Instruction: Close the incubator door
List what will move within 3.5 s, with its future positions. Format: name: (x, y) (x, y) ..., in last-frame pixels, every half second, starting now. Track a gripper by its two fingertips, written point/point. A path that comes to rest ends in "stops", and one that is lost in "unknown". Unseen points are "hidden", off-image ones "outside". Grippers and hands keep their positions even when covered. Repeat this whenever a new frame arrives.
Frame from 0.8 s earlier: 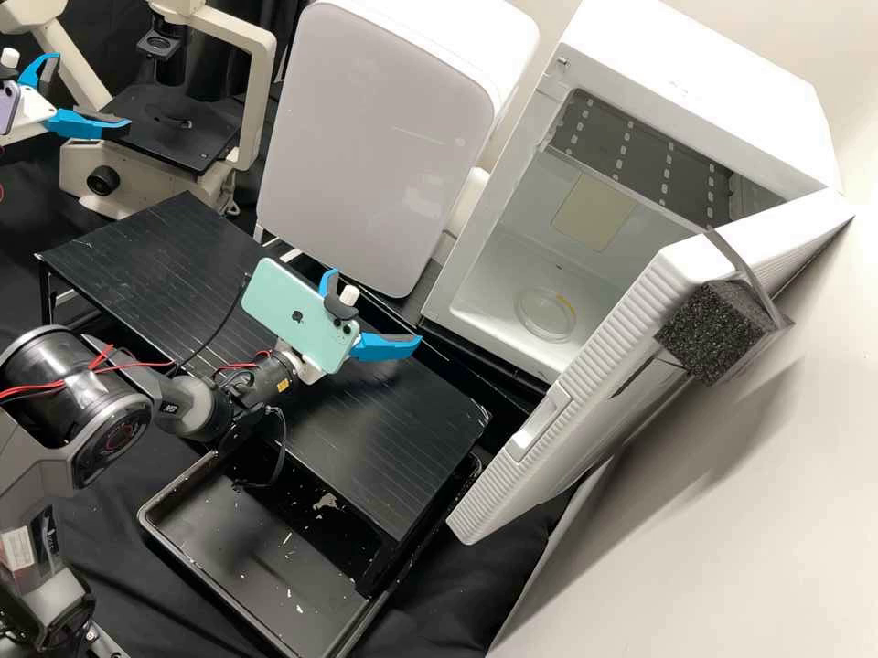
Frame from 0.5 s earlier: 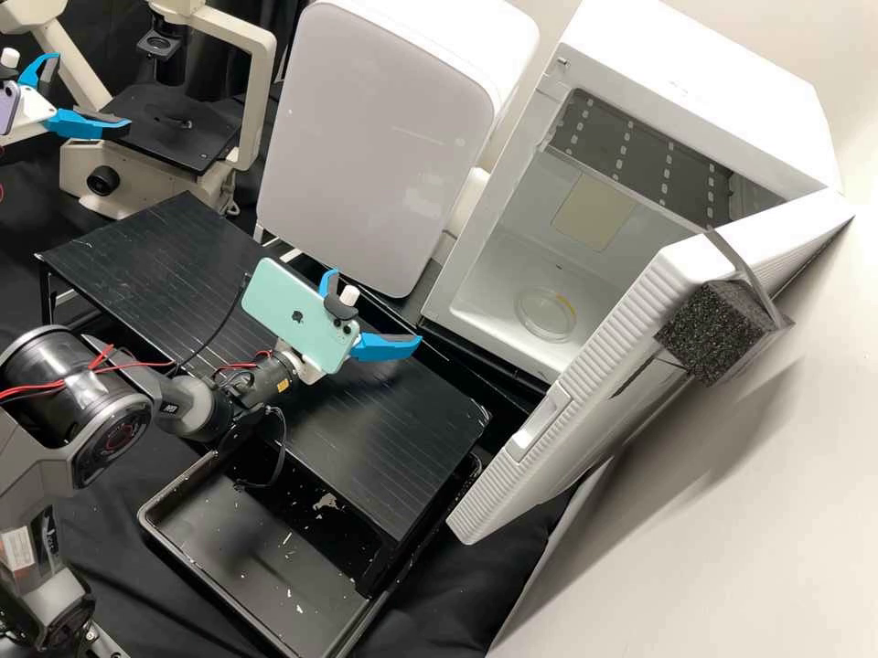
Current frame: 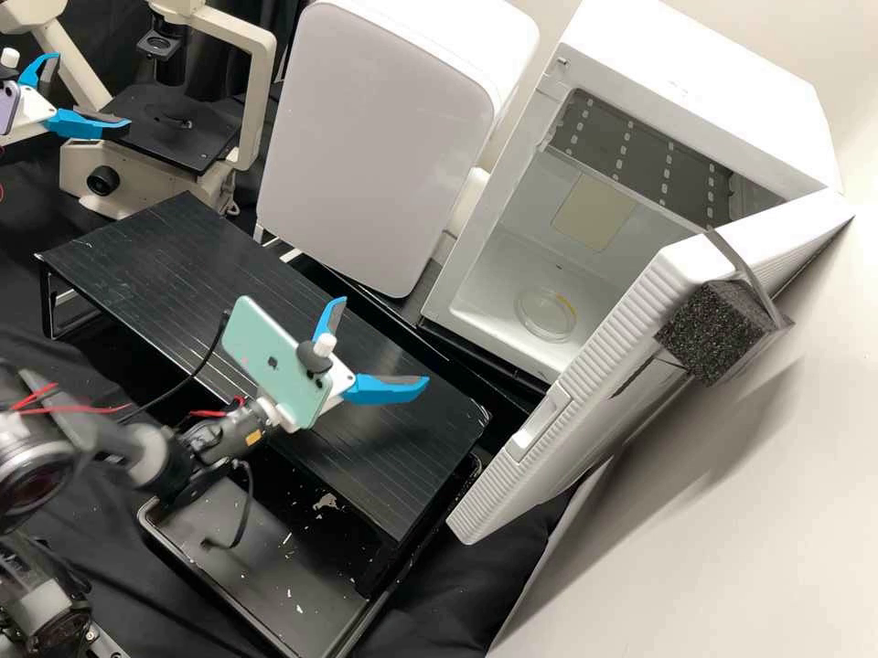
white incubator door with foam block: (650, 359) (650, 359) (650, 359) (649, 358) (637, 341) (619, 309) (609, 287) (607, 274)
robot's right gripper: (423, 376)/(342, 298) (440, 478)/(381, 351) (499, 551)/(457, 415) (518, 560)/(479, 426) (513, 526)/(466, 393) (447, 402)/(359, 289) (437, 369)/(346, 272) (466, 344)/(380, 258)

